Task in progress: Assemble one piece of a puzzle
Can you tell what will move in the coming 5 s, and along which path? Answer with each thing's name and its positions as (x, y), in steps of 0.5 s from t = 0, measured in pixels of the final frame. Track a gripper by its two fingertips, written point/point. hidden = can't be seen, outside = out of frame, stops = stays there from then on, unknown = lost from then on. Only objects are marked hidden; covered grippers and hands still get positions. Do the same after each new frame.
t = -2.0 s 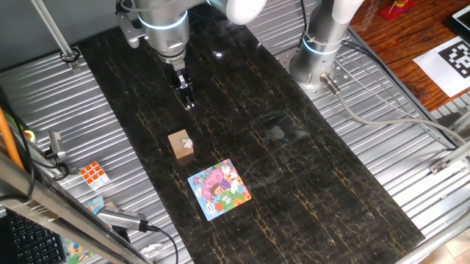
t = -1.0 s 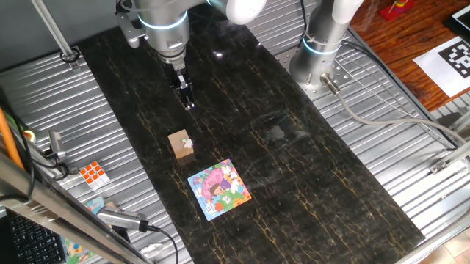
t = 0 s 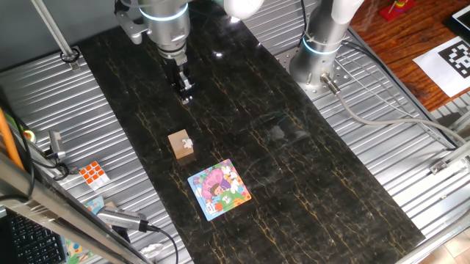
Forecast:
gripper: (186, 103)/(176, 91) (181, 98)/(181, 98) (181, 98)/(181, 98) (181, 99)/(181, 99) (182, 101)/(182, 101) (182, 104)/(182, 104) (182, 109)/(182, 109) stops

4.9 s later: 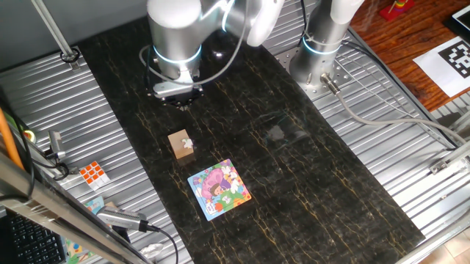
gripper: (183, 108)/(183, 108) (182, 109)/(182, 109) (181, 121)/(179, 122) (185, 130)/(174, 136) (190, 129)/(174, 138) (192, 133)/(180, 138) (193, 135)/(181, 140) (193, 138)/(181, 143) (194, 138)/(182, 143) stops

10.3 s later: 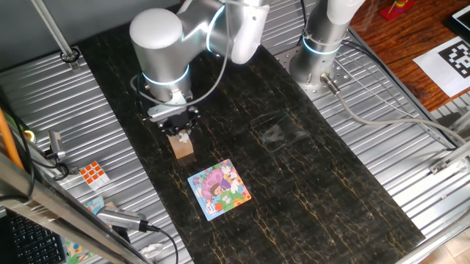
small white jigsaw piece: (184, 137) (193, 144) (205, 152) (215, 159) (222, 164) (226, 168) stops
gripper: (186, 133)/(179, 136) (198, 140)/(191, 143) (209, 150)/(202, 153) (219, 157)/(212, 159) (225, 161)/(218, 163) (228, 164)/(221, 166) stops

